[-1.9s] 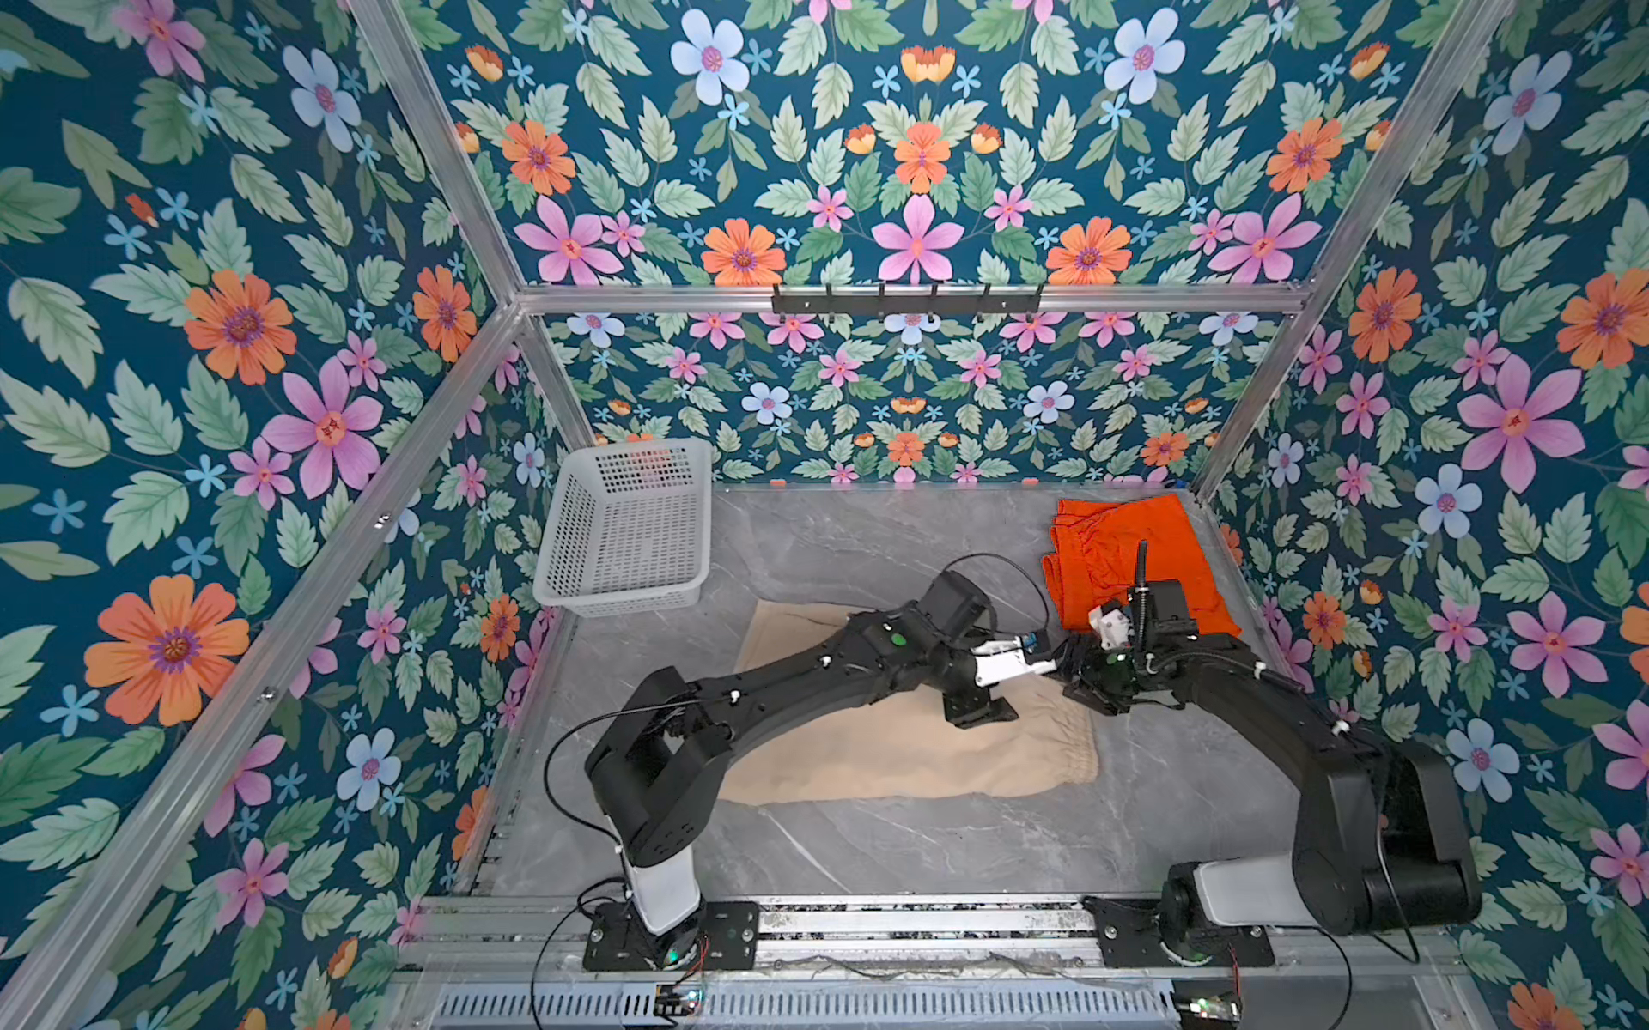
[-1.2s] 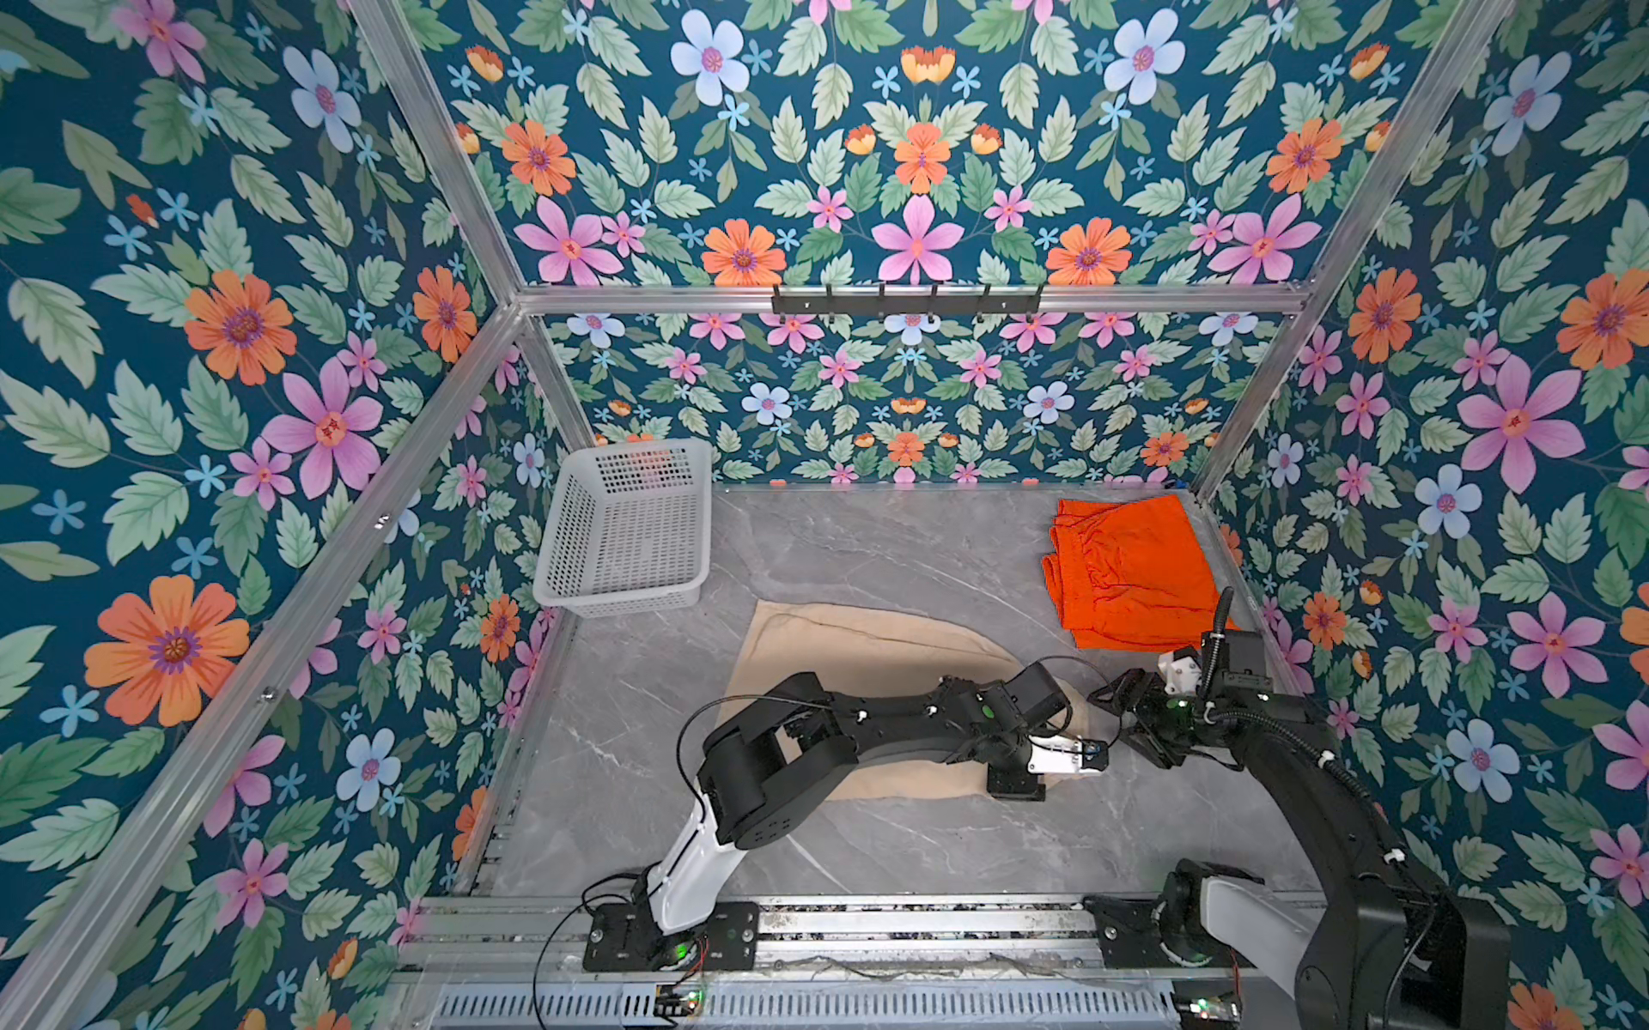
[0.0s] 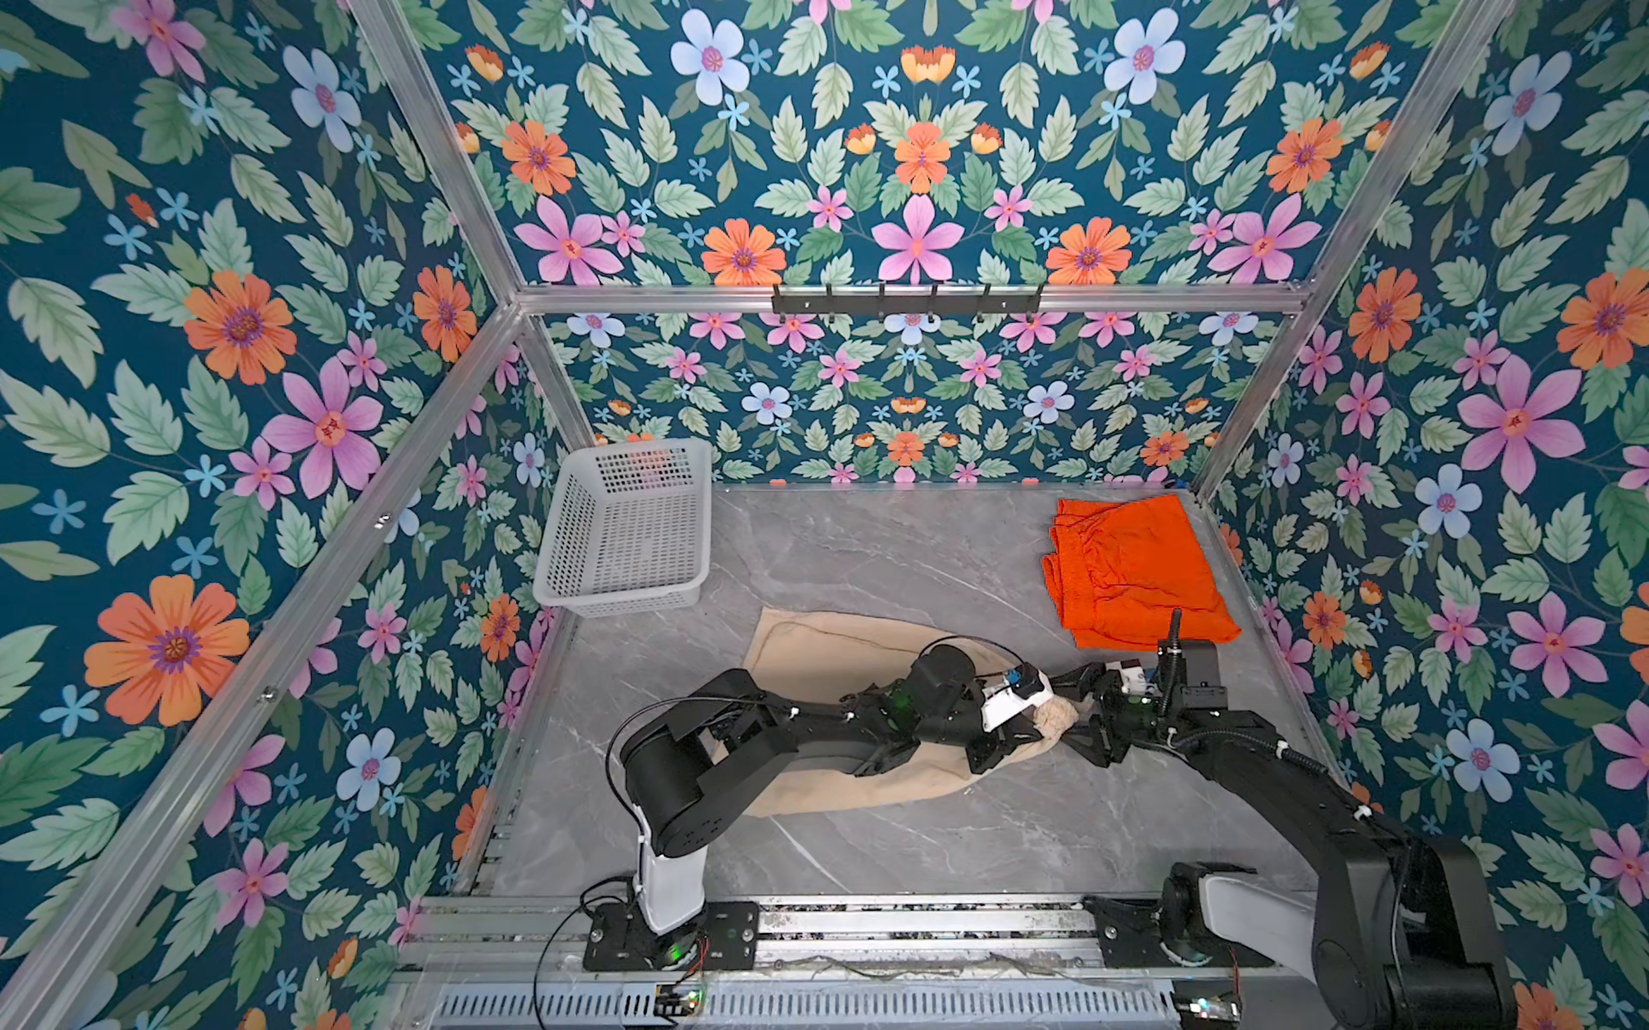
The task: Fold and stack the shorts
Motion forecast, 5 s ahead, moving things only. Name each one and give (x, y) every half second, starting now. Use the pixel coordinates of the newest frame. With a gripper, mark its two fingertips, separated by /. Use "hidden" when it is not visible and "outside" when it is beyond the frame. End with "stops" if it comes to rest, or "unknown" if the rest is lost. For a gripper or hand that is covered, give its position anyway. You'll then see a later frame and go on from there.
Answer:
beige shorts: (879, 708) (881, 708) (918, 715) (925, 709) (925, 700) (925, 693) (924, 694) (920, 688) (921, 687) (930, 678) (957, 643)
robot's left gripper: (1041, 733)/(1041, 734) (1037, 736)/(1038, 737) (999, 682)/(1018, 715) (859, 655)/(882, 656) (832, 696)/(846, 692) (838, 692)/(847, 690) (822, 690)/(843, 685) (822, 652)/(837, 647) (840, 700)/(851, 697) (845, 691)/(856, 689) (848, 678)/(866, 675)
robot's right gripper: (1040, 685)/(1052, 729) (1035, 680)/(1052, 734) (1062, 685)/(1067, 691) (1077, 620)/(1083, 623) (1009, 590)/(1017, 589) (920, 629)/(926, 626) (857, 671)/(895, 660) (934, 638)/(974, 647) (984, 646)/(1016, 665) (957, 653)/(978, 671) (954, 645)/(957, 647)

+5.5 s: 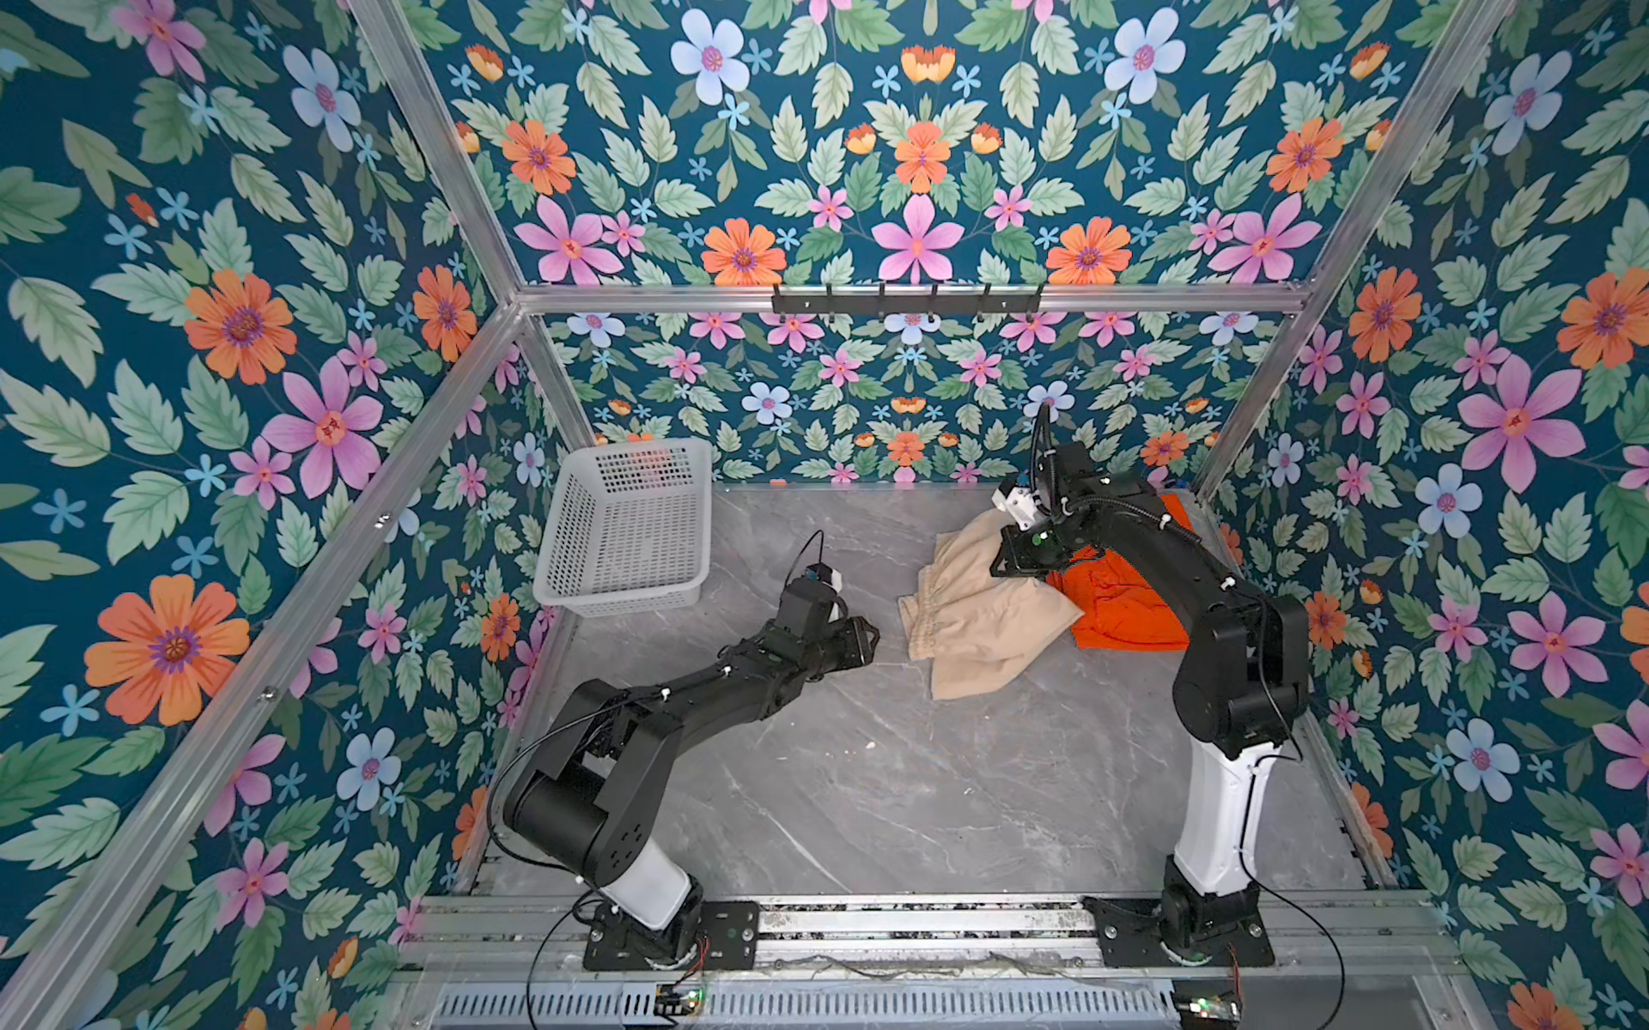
beige shorts: (984, 608) (1031, 558) (1072, 546) (1100, 546) (1118, 561) (1126, 572) stops
robot's left gripper: (852, 639)/(876, 634) (851, 632)/(876, 628) (853, 628)/(878, 624) (855, 624)/(879, 620) (855, 625)/(880, 621) (855, 615)/(880, 611) (834, 612)/(863, 607) (724, 591)/(783, 577) (628, 675)/(697, 654) (626, 643)/(689, 625) (627, 637)/(689, 619)
robot's right gripper: (995, 570)/(998, 570) (1033, 521)/(1036, 520) (1077, 512)/(1079, 512) (1105, 496)/(1109, 496) (1154, 540)/(1194, 552) (1170, 514)/(1212, 527) (1130, 561)/(1162, 580) (1175, 516)/(1235, 538) (1123, 637)/(1178, 650) (1084, 650)/(1138, 652) (1091, 633)/(1148, 635)

